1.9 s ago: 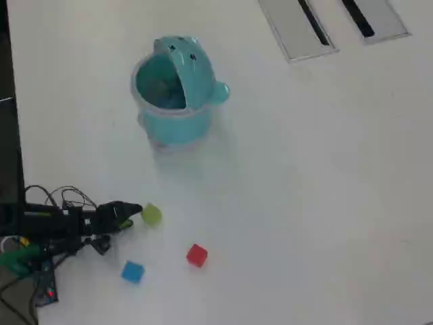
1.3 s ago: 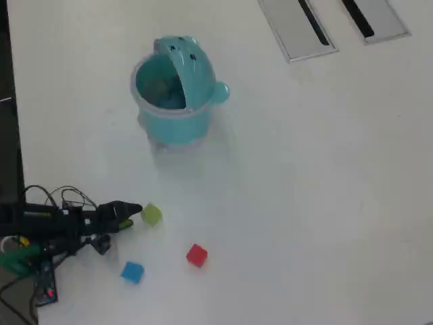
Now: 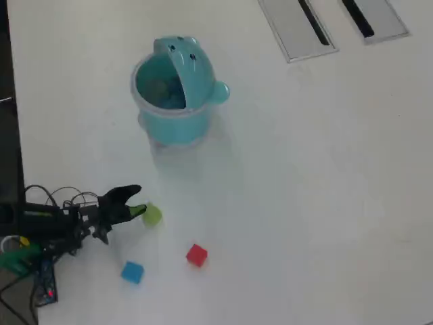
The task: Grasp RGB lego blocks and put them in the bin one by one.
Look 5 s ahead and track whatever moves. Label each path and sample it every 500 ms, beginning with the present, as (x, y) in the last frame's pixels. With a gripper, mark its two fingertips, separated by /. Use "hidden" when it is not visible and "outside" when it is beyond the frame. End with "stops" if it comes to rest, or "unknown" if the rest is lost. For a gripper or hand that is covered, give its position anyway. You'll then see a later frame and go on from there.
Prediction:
red lego block: (197, 255) (197, 255) (197, 255) (197, 255) (197, 255) (197, 255) (197, 255) (198, 256) (202, 259) (208, 255) (205, 227)
gripper: (143, 189)/(145, 203) (143, 181)/(147, 199) (157, 182)/(159, 200) (166, 200)/(166, 217) (183, 220)/(182, 237) (194, 234)/(192, 251) (199, 244)/(197, 260) (200, 246)/(199, 262) (206, 251)/(205, 265) (209, 254)/(208, 265) (211, 219)/(210, 231)

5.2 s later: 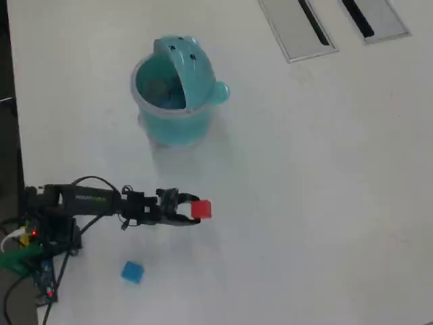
red lego block: (201, 209) (183, 175) (163, 148) (145, 126) (143, 103) (142, 81) (152, 84) (165, 93) (177, 102) stops
gripper: (204, 203)/(204, 214) (184, 165)/(187, 176) (162, 139)/(167, 149) (138, 118)/(145, 127) (127, 97)/(137, 104) (133, 74)/(143, 80) (157, 73)/(166, 79) (149, 68)/(163, 76) (152, 93)/(165, 104) (153, 121)/(164, 134) (159, 160)/(166, 175)

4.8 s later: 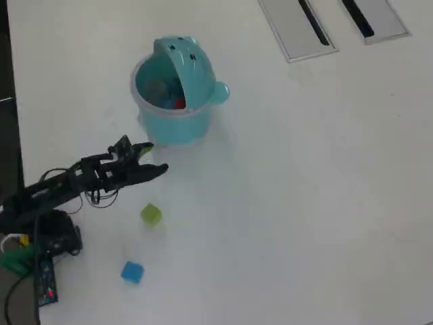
green lego block: (152, 215) (152, 215) (152, 215) (152, 215) (152, 215) (148, 213) (149, 212) (148, 205) (144, 176) (136, 134) (127, 88)
gripper: (158, 145)/(167, 160) (152, 176)/(157, 192) (143, 187)/(149, 202) (138, 193)/(145, 206) (148, 199)/(155, 212) (144, 204)/(151, 216) (150, 205)/(155, 217) (154, 197)/(156, 207) (149, 168)/(153, 178) (122, 116)/(131, 124) (124, 74)/(134, 79)

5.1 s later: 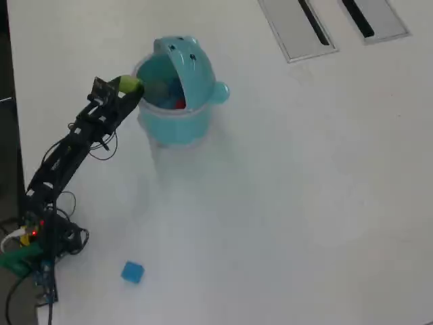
green lego block: (129, 85) (153, 79) hidden hidden hidden hidden hidden hidden hidden hidden hidden
gripper: (129, 73)/(139, 78) (159, 65)/(169, 70) (153, 76)/(168, 82) (151, 92)/(164, 99) (161, 147)/(170, 158) (163, 190)/(167, 205) (162, 223)/(162, 239) (155, 250)/(152, 267) (147, 265)/(142, 282) (141, 262)/(137, 279) (140, 266)/(137, 278)

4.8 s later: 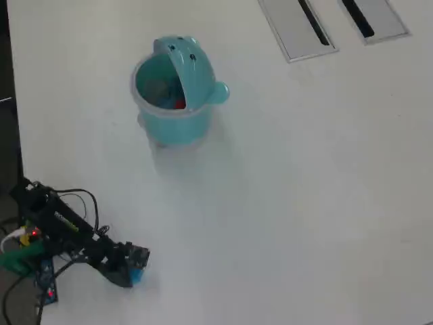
blue lego block: (134, 273) (142, 270) (160, 222) (148, 147) (123, 76) (141, 74) (150, 77) hidden hidden hidden hidden
gripper: (140, 266)/(136, 280) (149, 264)/(147, 275) (178, 233)/(175, 244) (158, 133)/(164, 144) (121, 67)/(132, 73) (145, 62)/(154, 68) (151, 66)/(161, 70) (150, 67)/(162, 72) (142, 90)/(154, 97) (147, 107)/(158, 122) (147, 128)/(156, 144)

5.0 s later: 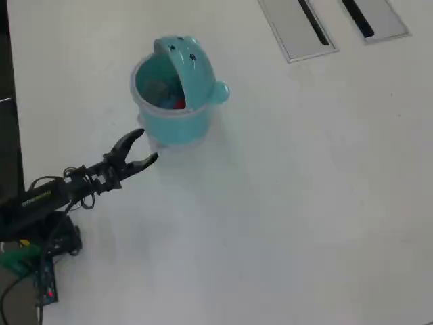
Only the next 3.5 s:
gripper: (147, 128)/(156, 144) (155, 157)/(159, 171) (155, 178)/(156, 190) (149, 190)/(148, 201) (145, 194)/(144, 205) (147, 202)/(143, 210) (143, 212)/(134, 221) (143, 213)/(134, 221)

